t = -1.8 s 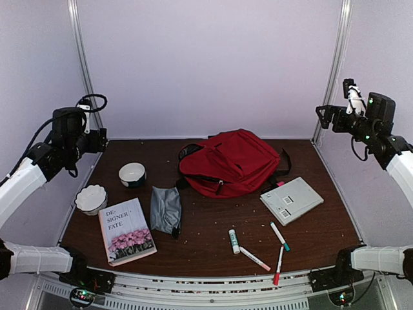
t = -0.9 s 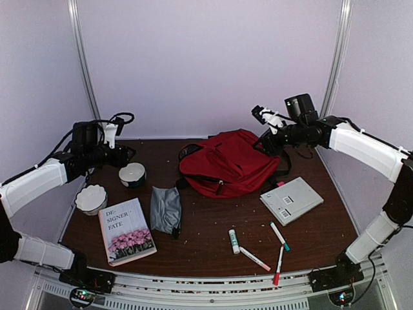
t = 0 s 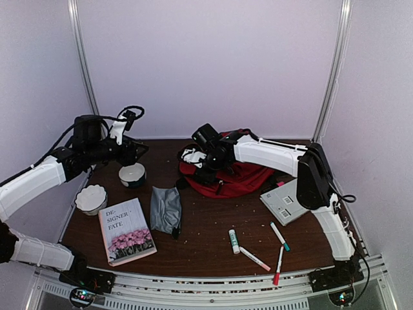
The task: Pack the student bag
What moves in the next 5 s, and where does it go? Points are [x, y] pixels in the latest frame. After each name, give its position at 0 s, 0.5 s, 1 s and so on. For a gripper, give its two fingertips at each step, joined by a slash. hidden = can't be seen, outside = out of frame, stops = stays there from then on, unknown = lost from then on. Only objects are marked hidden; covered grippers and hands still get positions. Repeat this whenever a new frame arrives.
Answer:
red backpack: [228, 163] [227, 163] [226, 180] [230, 185] [231, 186] [230, 189] [230, 191] [226, 190] [224, 180] stops
robot's left gripper: [139, 143]/[148, 149] [143, 144]/[153, 152] [158, 146]/[175, 169] [198, 167]/[206, 188] [216, 172]/[221, 186] [216, 171]/[216, 171] [211, 171]/[211, 171] [209, 173]/[209, 173] [217, 169]/[217, 169] [212, 175]/[217, 182] [206, 163]/[218, 175]
robot's right gripper: [199, 180]/[205, 168] [207, 170]/[207, 170] [224, 161]/[225, 160] [235, 175]/[235, 174] [240, 174]/[240, 173] [258, 163]/[265, 153] [272, 181]/[283, 181] [269, 186]/[270, 186] [256, 163]/[257, 163] [261, 152]/[269, 155] [301, 157]/[312, 155]

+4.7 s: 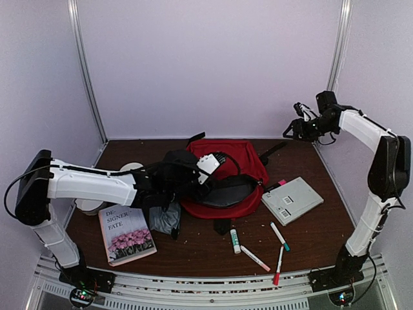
robot's left gripper: [205, 168]/[215, 180] [228, 154]/[242, 161] [279, 175]/[290, 178] [271, 198]/[282, 199] [260, 197]/[270, 196] [260, 203]/[270, 200] [263, 202]/[272, 199] [264, 201]/[273, 198] [264, 201]/[271, 200] [263, 193]/[270, 193] [273, 182]/[280, 183]
robot's right gripper: [284, 136]/[293, 138] [309, 172]/[322, 168] [313, 185]/[325, 181] [311, 187]/[323, 184] [310, 189]/[320, 187] [306, 194]/[315, 192] [307, 188]/[317, 187] [304, 194]/[314, 192] [308, 191]/[317, 189] [307, 192]/[315, 190] [298, 189]/[305, 188]

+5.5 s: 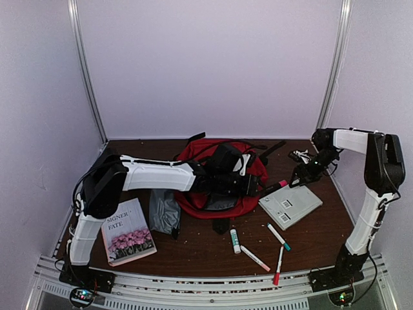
red backpack: [221, 179] [221, 179] [221, 179] [221, 179] [220, 179] [219, 178] [220, 178] [220, 178] [220, 178] [219, 177] [214, 174]
pale grey book with a large G: [290, 204] [290, 204] [291, 204] [291, 204] [291, 201] [290, 197] [290, 203] [290, 203] [290, 203] [287, 204] [279, 209]
robot's left gripper: [256, 190]/[266, 190] [264, 201]/[274, 200] [261, 211]/[272, 208] [264, 209]/[273, 206] [263, 208]/[270, 207] [268, 199]/[276, 199] [259, 195]/[268, 196] [247, 205]/[258, 208] [255, 202]/[266, 206] [255, 210]/[266, 212] [248, 207]/[259, 207]
robot's right gripper: [291, 186]/[300, 185] [305, 188]/[316, 185] [304, 194]/[315, 191] [305, 196]/[312, 194] [305, 193]/[311, 192] [303, 188]/[310, 187] [276, 193]/[281, 191] [298, 183]/[309, 181] [312, 196]/[324, 193] [310, 206]/[319, 203] [307, 223]/[313, 220]

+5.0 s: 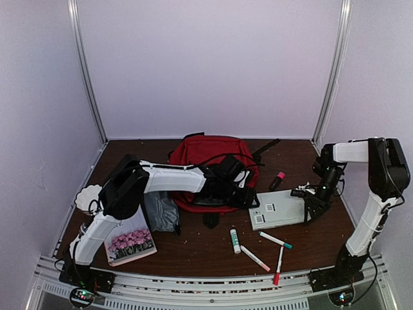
red backpack: [214, 174] [214, 174] [214, 174] [212, 173] [210, 171] [208, 169] stops
pale grey book with a large G: [279, 209] [279, 211] [279, 211] [272, 207] [265, 201] [255, 199] [254, 196] [255, 194] [270, 191] [237, 158] [234, 156]
robot's left gripper: [248, 207]/[260, 207] [241, 207]/[253, 207] [243, 209]/[254, 206] [242, 208]/[253, 205] [241, 206]/[253, 201] [237, 193]/[255, 191] [244, 207]/[256, 233] [249, 194]/[258, 209] [268, 194]/[271, 200] [232, 139]/[235, 140] [221, 140]/[223, 139]
robot's right gripper: [306, 224]/[313, 221] [303, 201]/[312, 201] [293, 203]/[302, 204] [294, 194]/[298, 194] [292, 186]/[293, 187] [280, 178]/[279, 180] [279, 176]/[277, 178] [279, 176]/[276, 178] [301, 148]/[299, 146] [307, 139]/[310, 132] [268, 156]/[270, 154]

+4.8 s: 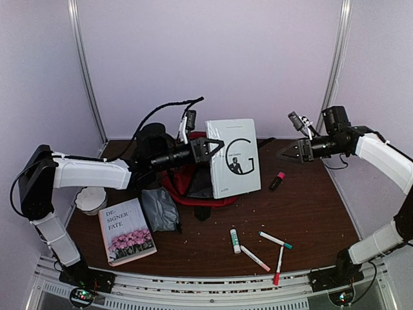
pale grey book with a large G: [234, 158] [234, 153] [235, 148] [239, 147] [247, 149] [252, 151] [253, 138] [253, 136] [254, 143] stops
robot's left gripper: [220, 144]/[223, 143] [221, 137]/[222, 136] [219, 133]/[220, 131] [210, 131]/[217, 128] [190, 137]/[203, 142] [200, 149]/[214, 155] [227, 148]/[238, 146] [239, 141]/[241, 139] [241, 145]/[241, 143] [240, 146]/[240, 145] [208, 143]/[219, 147]
robot's right gripper: [277, 156]/[280, 154] [258, 161]/[256, 158] [256, 163]/[254, 163] [256, 161]/[255, 162] [268, 153]/[268, 154] [271, 157]/[271, 158] [274, 143]/[273, 145] [273, 144]/[272, 145] [268, 151]/[268, 153] [265, 155]/[265, 156] [265, 156]/[265, 157]

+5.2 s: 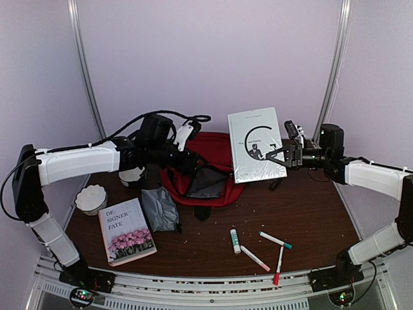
red backpack: [206, 169] [207, 169] [208, 169] [209, 168] [213, 169] [214, 169] [214, 170] [213, 171] [215, 172] [217, 174] [218, 174]
pale grey book with a large G: [257, 145] [260, 146] [263, 146] [256, 171] [241, 198] [217, 196] [212, 186] [212, 180] [223, 184] [228, 190] [228, 191]
robot's left gripper: [195, 156]/[207, 164] [186, 181]/[197, 193] [192, 181]/[192, 181] [200, 149]/[200, 149] [213, 131]/[213, 131] [216, 132]/[216, 132] [220, 135]/[220, 135] [221, 148]/[221, 148] stops
robot's right gripper: [267, 156]/[267, 157] [267, 156]/[267, 157] [271, 154]/[272, 155] [267, 181]/[268, 184] [251, 201]/[253, 204] [220, 196]/[222, 200] [220, 184]/[221, 188] [216, 177]/[218, 181] [226, 175]/[234, 189] [230, 184]/[249, 193] [244, 191]/[259, 184]

